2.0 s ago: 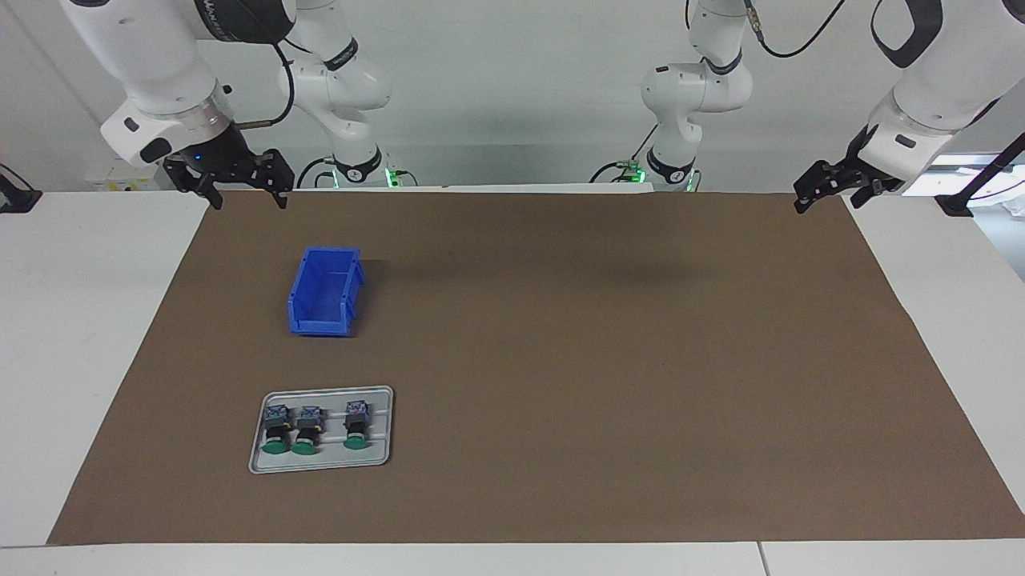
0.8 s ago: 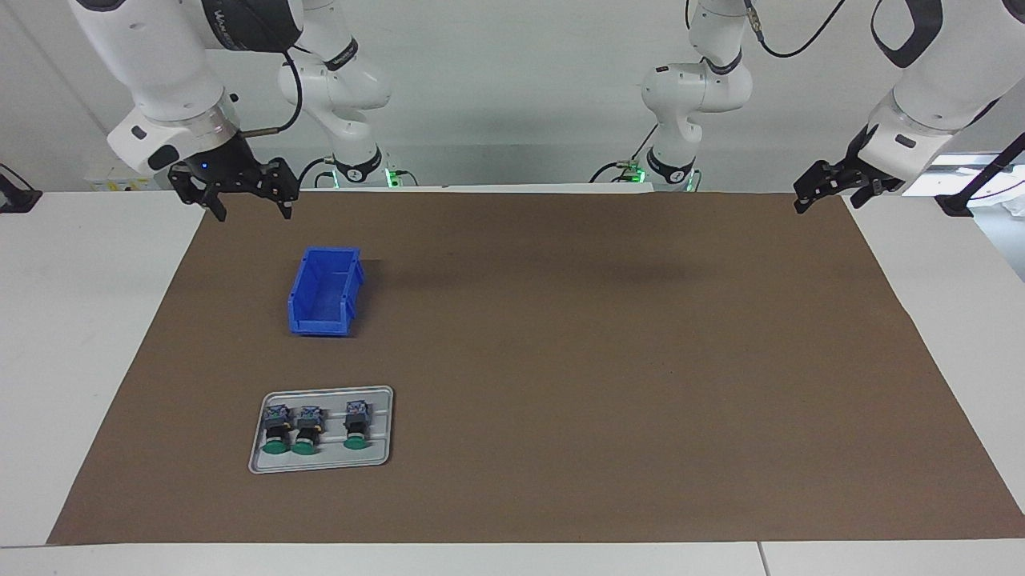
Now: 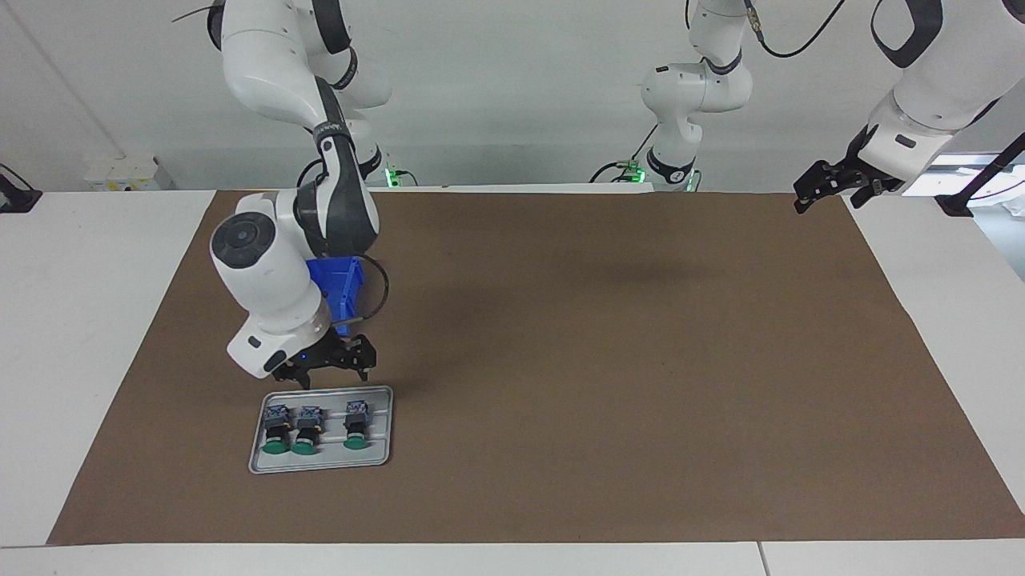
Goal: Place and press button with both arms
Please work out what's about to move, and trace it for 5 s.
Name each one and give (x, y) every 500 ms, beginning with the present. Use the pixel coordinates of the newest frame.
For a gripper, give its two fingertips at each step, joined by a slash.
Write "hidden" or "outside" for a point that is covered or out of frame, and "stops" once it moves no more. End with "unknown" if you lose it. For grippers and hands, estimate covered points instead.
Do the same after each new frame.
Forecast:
green push button: (356, 424) (356, 424) (356, 424) (351, 400) (426, 344) (477, 323) (521, 309) (530, 318) stops
robot's left gripper: (803, 207)/(856, 201) (803, 207)/(856, 201) (803, 207)/(856, 201) (803, 207)/(856, 201) (803, 207)/(856, 201) (803, 207)/(856, 201) (804, 207)/(857, 201) (804, 207)/(856, 201) (804, 207)/(857, 201) (802, 211)/(852, 200) (754, 233)/(793, 209)
robot's right gripper: (310, 385)/(362, 377) (329, 421)/(378, 414) (343, 422)/(375, 417) (343, 397)/(365, 394) (420, 333)/(441, 336) (499, 293)/(515, 305) (528, 302)/(534, 318) (537, 314)/(540, 329) (536, 304)/(541, 336) (467, 279)/(477, 318) (335, 231)/(367, 263)

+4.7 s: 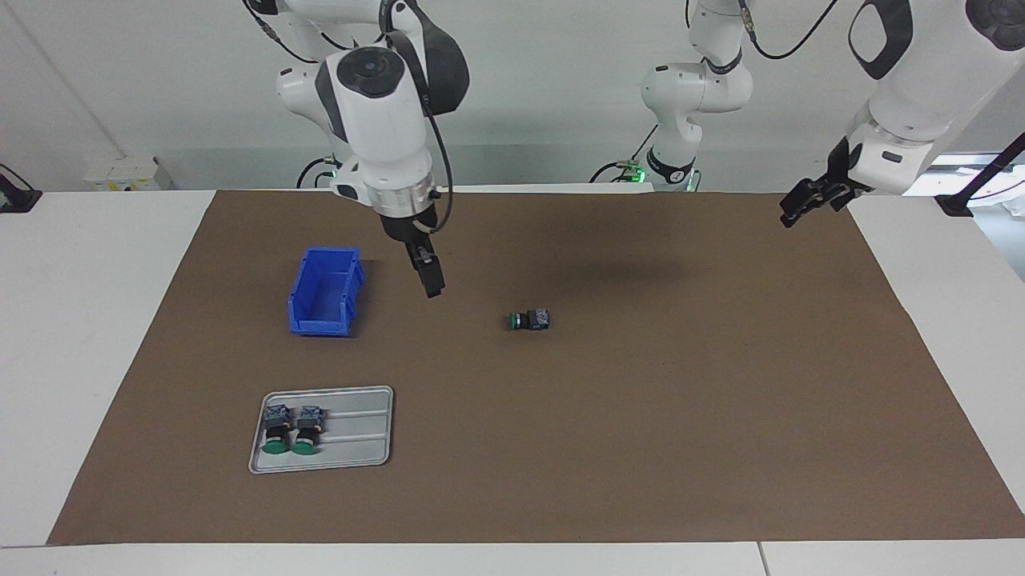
green push button: (530, 320) (530, 320) (530, 320) (530, 320) (530, 320) (530, 320) (530, 320) (530, 320) (530, 320) (532, 320) (549, 311)
robot's left gripper: (794, 218)/(841, 204) (716, 247)/(748, 218) (637, 274)/(650, 236) (582, 303)/(581, 263) (543, 319)/(539, 282) (537, 333)/(531, 297) (529, 338)/(523, 303) (524, 335)/(520, 309) (520, 330)/(518, 316) (521, 331)/(520, 318) (546, 322)/(545, 309)
robot's right gripper: (421, 258)/(438, 296) (284, 214)/(324, 240) (202, 214)/(258, 221) (208, 214)/(266, 217) stops

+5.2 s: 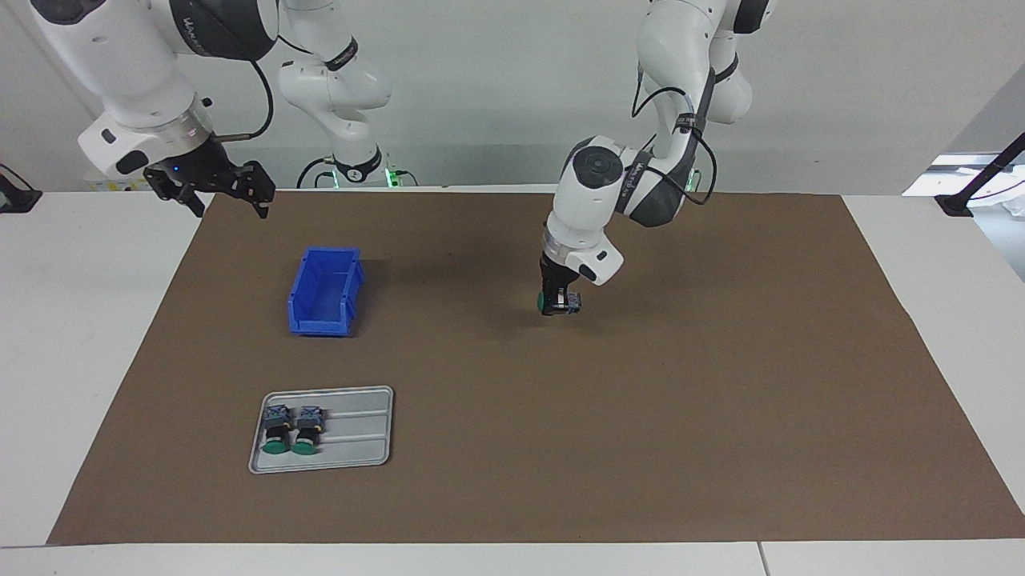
green push button: (559, 302) (542, 310) (534, 310) (536, 311) (562, 317) (559, 318) stops
robot's left gripper: (548, 313)/(547, 300) (535, 322)/(532, 308) (527, 319)/(524, 305) (524, 318)/(520, 305) (559, 326)/(555, 312) (553, 319)/(548, 305) (555, 324)/(550, 311) stops

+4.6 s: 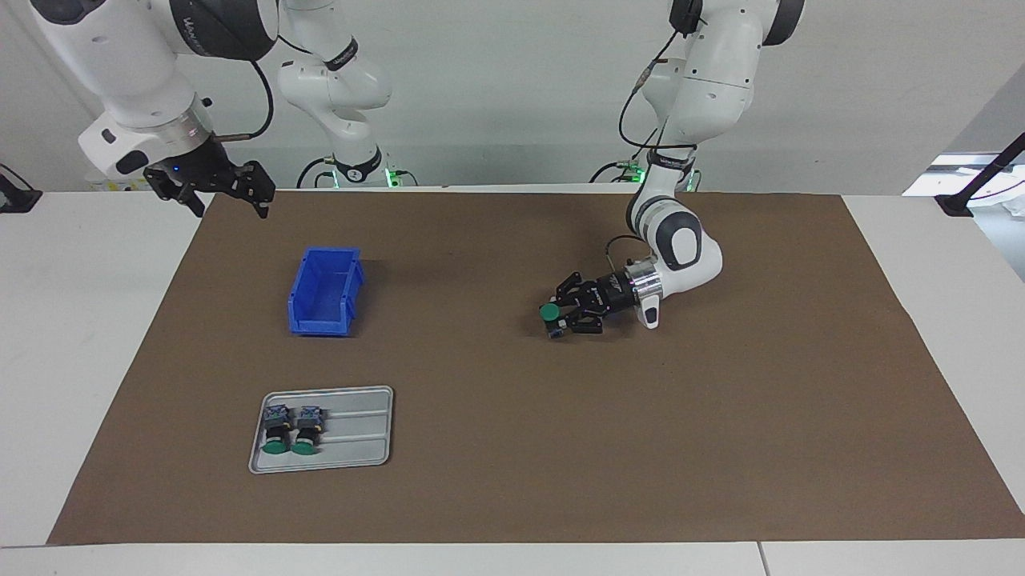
robot's left gripper: (549, 326)/(544, 312) (550, 328)/(544, 311) (558, 335)/(547, 310) (570, 341)/(552, 306) (575, 336)/(555, 305) (579, 327)/(565, 299) (594, 322)/(586, 297) (585, 307)/(596, 288) (597, 306)/(625, 292) (579, 308)/(599, 300) (559, 315)/(566, 313)

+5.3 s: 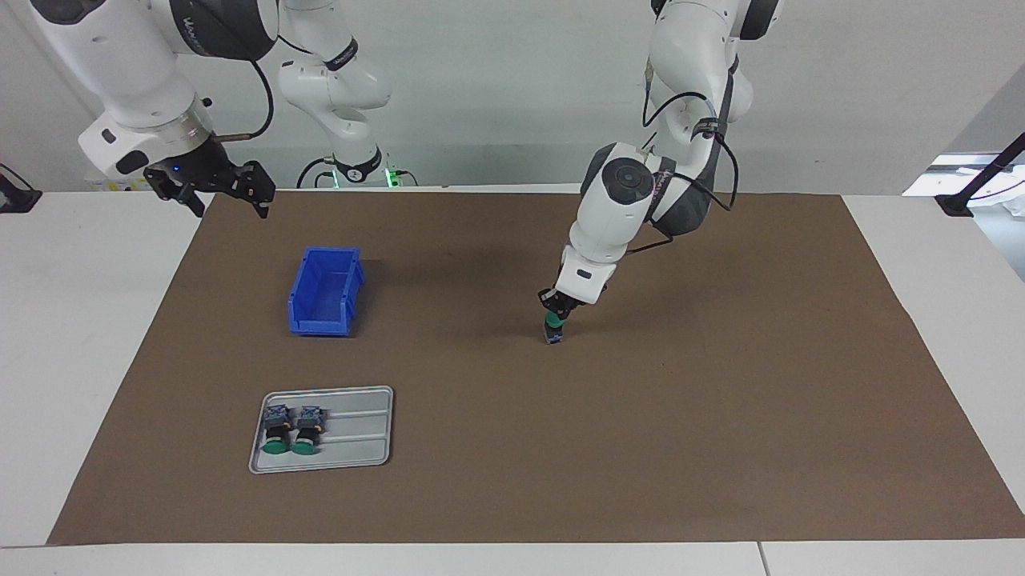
green push button: (554, 326) (554, 326) (554, 326) (554, 326) (554, 326) (554, 326) (554, 326) (554, 326) (554, 326) (556, 327) (508, 322)
robot's left gripper: (562, 315)/(563, 315) (560, 320)/(561, 320) (558, 321)/(559, 321) (559, 322)/(560, 321) (564, 310)/(568, 309) (629, 320)/(656, 307) (726, 297)/(767, 283) (777, 249)/(823, 238) (801, 221)/(848, 209) stops
robot's right gripper: (203, 212)/(262, 213) (203, 212)/(262, 213) (203, 212)/(262, 213) (203, 212)/(262, 213) (202, 212)/(261, 213) (255, 216)/(313, 212) (435, 225)/(490, 222) (548, 287)/(593, 285) (543, 321)/(585, 317) (544, 322)/(574, 319) (536, 327)/(549, 326)

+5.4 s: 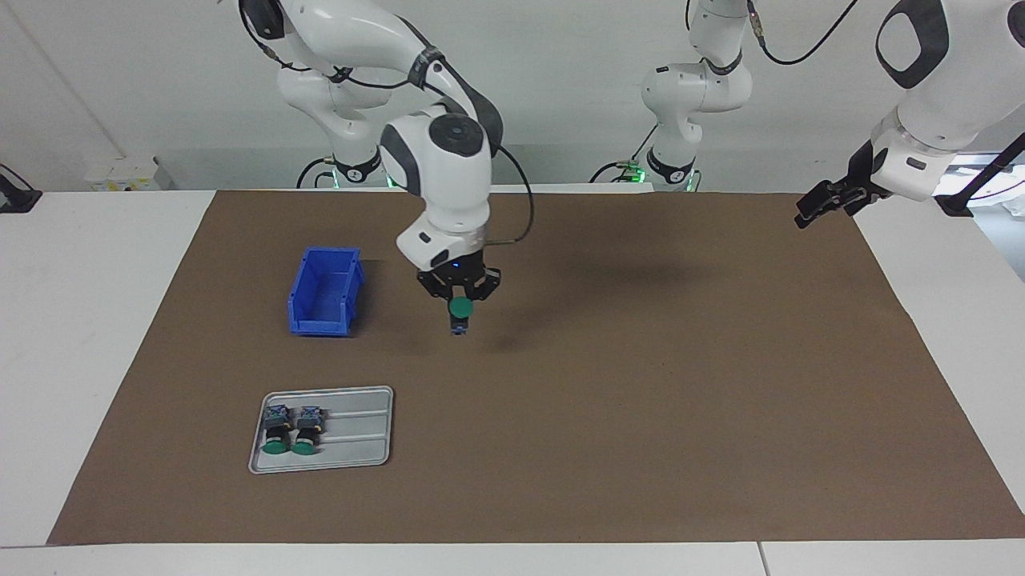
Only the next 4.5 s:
green push button: (460, 315) (329, 283) (303, 288) (313, 299) (323, 310) stops
robot's right gripper: (461, 314)/(476, 315) (329, 275)/(344, 276) (305, 282)/(317, 283) (314, 287)/(326, 288) (322, 290)/(330, 290) (319, 286)/(333, 287) (283, 244)/(321, 245) (215, 196)/(274, 198) (198, 204)/(258, 206) (192, 205)/(254, 206)

